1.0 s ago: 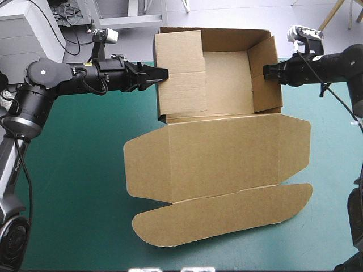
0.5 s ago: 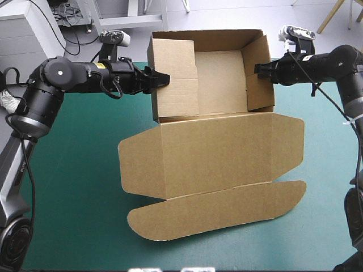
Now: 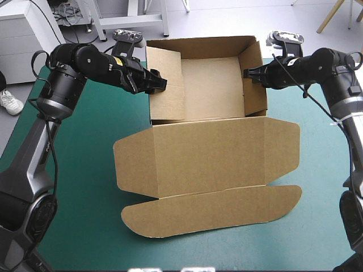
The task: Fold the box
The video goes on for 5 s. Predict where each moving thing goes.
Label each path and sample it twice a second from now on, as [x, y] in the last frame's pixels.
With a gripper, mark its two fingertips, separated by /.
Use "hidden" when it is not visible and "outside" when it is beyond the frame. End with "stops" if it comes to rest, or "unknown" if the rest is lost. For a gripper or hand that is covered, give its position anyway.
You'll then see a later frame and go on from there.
brown cardboard box: [208, 137] [195, 143] [191, 147] [193, 155] [193, 164] [193, 166] stops
left gripper: [157, 90]/[148, 90] [148, 94]/[139, 94] [144, 99]/[137, 99] [147, 106]/[140, 106] [151, 114]/[145, 113] [152, 117]/[146, 116] [155, 119]/[144, 117] [156, 110]/[142, 109] [140, 116]/[123, 113] [113, 138]/[93, 132] [97, 165]/[77, 157]
right gripper: [255, 83]/[263, 84] [241, 90]/[249, 91] [236, 96]/[243, 97] [237, 106]/[244, 106] [237, 117]/[243, 117] [236, 119]/[242, 119] [232, 120]/[243, 119] [231, 113]/[245, 112] [233, 108]/[248, 107] [234, 106]/[249, 106] [230, 113]/[246, 112]

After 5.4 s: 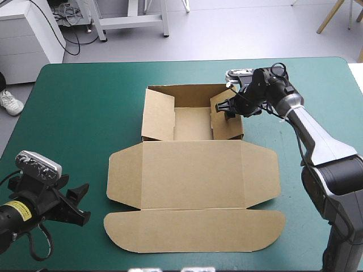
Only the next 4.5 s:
brown cardboard box: [194, 168] [200, 171] [233, 169] [258, 165] [283, 161] [307, 157] stops
left gripper: [88, 185]/[68, 176] [87, 185]/[70, 177] [85, 185]/[72, 180] [81, 185]/[68, 180] [78, 185]/[64, 180] [74, 185]/[60, 180] [70, 183]/[56, 178] [62, 172]/[45, 169] [60, 173]/[44, 171] [58, 201]/[45, 197]
right gripper: [226, 119]/[243, 118] [233, 121]/[242, 119] [260, 115]/[268, 113] [288, 116]/[299, 115] [316, 117]/[330, 118] [343, 117]/[360, 119] [345, 97]/[362, 100] [301, 95]/[319, 96] [297, 138]/[319, 133] [304, 194]/[326, 199]

